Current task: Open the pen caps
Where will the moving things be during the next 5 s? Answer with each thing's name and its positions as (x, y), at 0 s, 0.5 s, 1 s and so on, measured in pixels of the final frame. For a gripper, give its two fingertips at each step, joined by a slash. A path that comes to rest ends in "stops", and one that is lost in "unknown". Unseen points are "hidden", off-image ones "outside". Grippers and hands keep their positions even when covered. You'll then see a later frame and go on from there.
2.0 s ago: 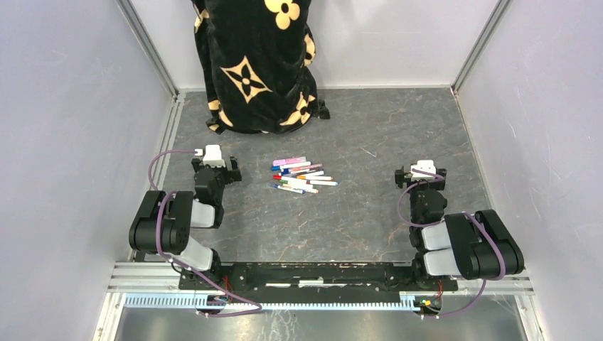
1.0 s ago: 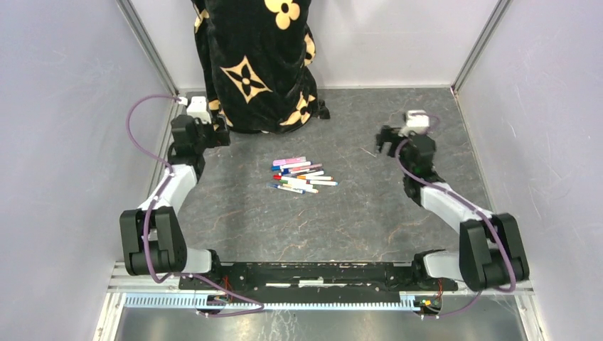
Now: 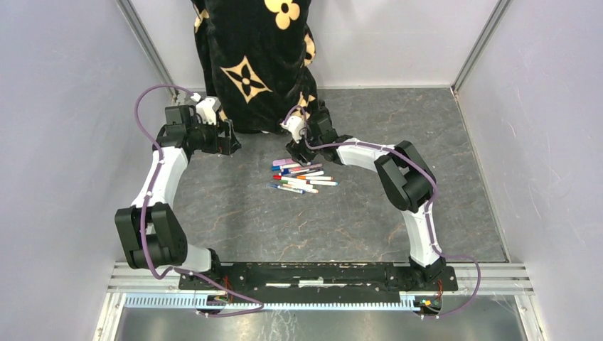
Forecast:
pink highlighter body: (293, 160) (291, 161) (289, 162) (288, 162) (287, 161) (282, 152) (282, 170) (284, 179) (284, 180) (282, 179) (289, 180)
pink highlighter cap: (278, 162) (276, 163) (274, 166) (274, 167) (273, 159) (267, 147) (267, 166) (269, 176) (269, 181) (268, 181) (267, 176)
white marker with green cap: (296, 185) (296, 185) (296, 196) stops
white marker with red cap: (290, 179) (290, 179) (289, 191) stops
white marker with peach cap: (301, 187) (301, 187) (301, 199) stops
blue pen with clear cap: (285, 188) (285, 188) (284, 203) stops
robot's left gripper: (219, 142)/(240, 145) (222, 141)/(242, 145) (225, 142)/(244, 147) (229, 147)/(246, 154) (230, 146)/(246, 154) (231, 152)/(245, 165) (251, 153)/(255, 181) (260, 161)/(256, 185) (262, 171)/(261, 175) (262, 171)/(261, 175) (257, 164)/(256, 168)
robot's right gripper: (293, 159)/(301, 146) (291, 159)/(297, 147) (293, 167)/(299, 155) (288, 166)/(294, 150) (288, 165)/(290, 159) (286, 157)/(288, 153) (282, 175)/(283, 173) (276, 179)/(276, 178) (275, 182)/(275, 181) (266, 182)/(266, 180) (282, 187)/(283, 185)

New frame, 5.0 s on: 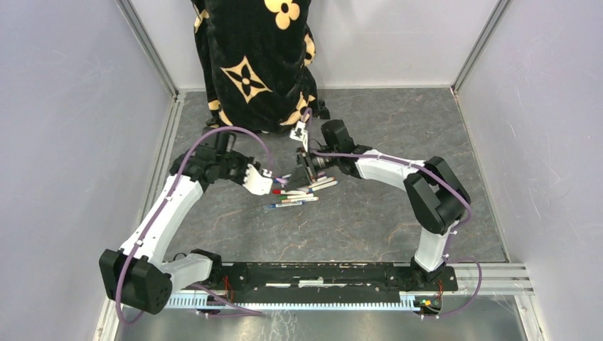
pink highlighter body: (289, 180) (334, 177) (372, 177) (376, 183) (374, 184) (374, 184) (374, 184) (374, 184) (374, 184) hidden hidden
pink highlighter cap: (267, 175) hidden hidden hidden (245, 182) stops
robot's left gripper: (253, 162)/(252, 166) (250, 165)/(250, 168) (248, 177)/(249, 180) (248, 177)/(250, 185) (246, 145)/(256, 165) (240, 142)/(253, 160) (241, 149)/(253, 167) stops
robot's right gripper: (285, 188)/(286, 186) (334, 165)/(338, 164) (367, 176)/(372, 175) (370, 180)/(378, 178) (358, 168)/(370, 163) (317, 172)/(324, 162) (323, 182)/(330, 171) (325, 187)/(331, 177) (329, 191)/(335, 182) (331, 193)/(336, 186) (326, 200)/(330, 195)

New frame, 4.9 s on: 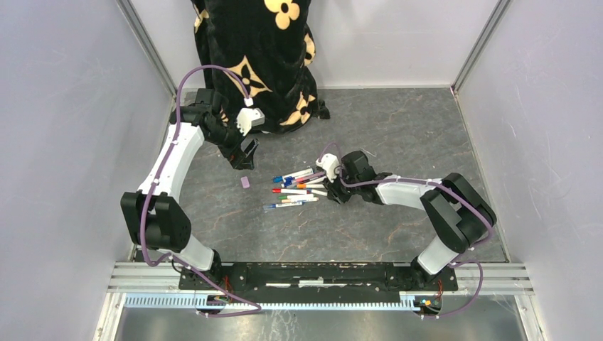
white marker with blue tip: (322, 193) (321, 196) (319, 194) (304, 193) (287, 194) (284, 196) (284, 198) (283, 198) (282, 198) (284, 199) (287, 199)
blue marker cap: (308, 190) (307, 190) (305, 192) (289, 191) (273, 190) (269, 192) hidden hidden (268, 195) (263, 191) (256, 186)
robot's left gripper: (241, 149)/(253, 167) (241, 148)/(253, 166) (250, 156)/(256, 179) (270, 173)/(268, 195) (273, 187)/(272, 193) (270, 193)/(270, 193) (269, 194)/(269, 194) (270, 189)/(268, 197) (269, 195)/(268, 201) stops
robot's right gripper: (328, 197)/(331, 193) (325, 198)/(325, 198) (316, 192)/(316, 192) (297, 193)/(297, 193) (295, 195)/(295, 195) (292, 196)/(293, 192) (280, 197)/(280, 193) (276, 194)/(276, 193) (276, 194)/(276, 194) (277, 198)/(276, 195) (276, 199)/(276, 199)

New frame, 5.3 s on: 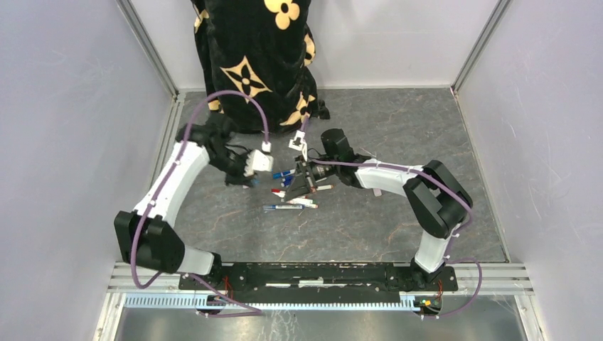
pink highlighter body: (374, 184) (374, 184) (374, 184) (374, 184) (374, 184) (377, 184) (383, 185) (389, 185) (392, 186) (392, 186) hidden
white marker with blue tip: (289, 199) (323, 195) (356, 192) (364, 192) stops
robot's left gripper: (254, 182)/(254, 185) (240, 169)/(240, 171) (248, 163)/(249, 165) (251, 166)/(254, 172) (251, 155)/(259, 173) (252, 145)/(261, 163) (251, 149)/(260, 167) (246, 141)/(256, 160) (233, 129)/(248, 148) (232, 128)/(247, 148) (251, 156)/(259, 177)
robot's right gripper: (285, 197)/(285, 197) (330, 180)/(330, 180) (358, 184)/(358, 184) (357, 187)/(365, 185) (360, 175)/(367, 173) (369, 181)/(378, 180) (387, 186)/(395, 185) (343, 168)/(356, 160) (322, 194)/(327, 184) (319, 195)/(321, 190) (320, 195)/(320, 195)

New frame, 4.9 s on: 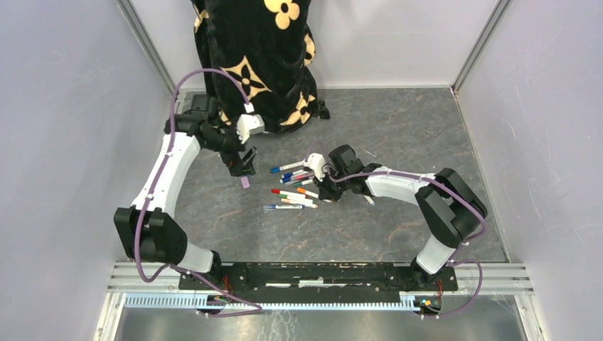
white marker with orange tip: (318, 195) (303, 194) (297, 203) (295, 204) (294, 205) (308, 203) (323, 200) (348, 190) (369, 190) (380, 190) (380, 190)
orange marker cap: (301, 190) (286, 188) (279, 199) (277, 200) (277, 201) (266, 188) (255, 175) stops
robot's left gripper: (247, 151)/(255, 172) (272, 176)/(273, 200) (278, 191)/(274, 212) (279, 203)/(278, 205) (279, 203)/(279, 203) (277, 201)/(277, 201) (246, 171)/(246, 171) (257, 169)/(257, 170) (255, 168)/(257, 172) (248, 153)/(259, 169) (230, 115)/(249, 131)
robot's right gripper: (320, 196)/(320, 196) (306, 194)/(306, 194) (300, 204)/(300, 204) (297, 204)/(297, 204) (288, 203)/(288, 198) (286, 203)/(286, 203) (313, 206)/(313, 206) (358, 175)/(358, 175) (372, 185)/(372, 185) (375, 183)/(383, 181) (337, 178)/(351, 168)

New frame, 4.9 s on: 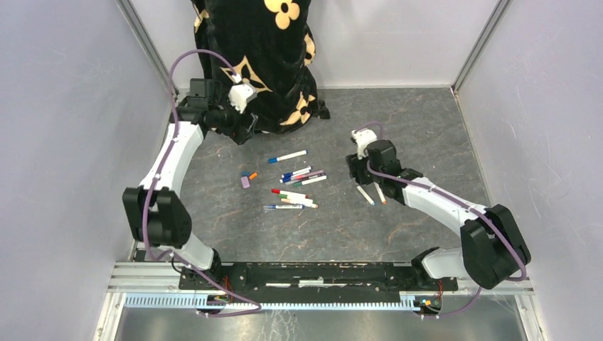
white marker with green cap: (296, 199) (296, 199) (297, 199) (301, 198) (308, 198) (310, 198) (312, 199) (312, 197) (300, 196) (296, 197) (292, 197)
white marker with peach cap: (300, 203) (300, 203) (300, 203) (300, 203) (309, 205) (314, 203) (317, 208) stops
robot's left gripper: (235, 119)/(252, 135) (223, 123)/(242, 137) (222, 131)/(239, 143) (224, 135)/(240, 146) (227, 138)/(242, 149) (229, 141)/(243, 153) (230, 143)/(244, 155) (240, 151)/(250, 166) (268, 185)/(267, 207) (276, 186)/(274, 208) (277, 197)/(277, 199)
robot's right gripper: (351, 174)/(366, 167) (304, 203)/(310, 193) (284, 202)/(287, 195) (297, 199)/(299, 196) (306, 203)/(308, 198) (312, 196)/(313, 194) (314, 202)/(318, 196) (314, 197)/(314, 197) (301, 195)/(301, 195) (292, 199)/(292, 199) (290, 200)/(290, 198)

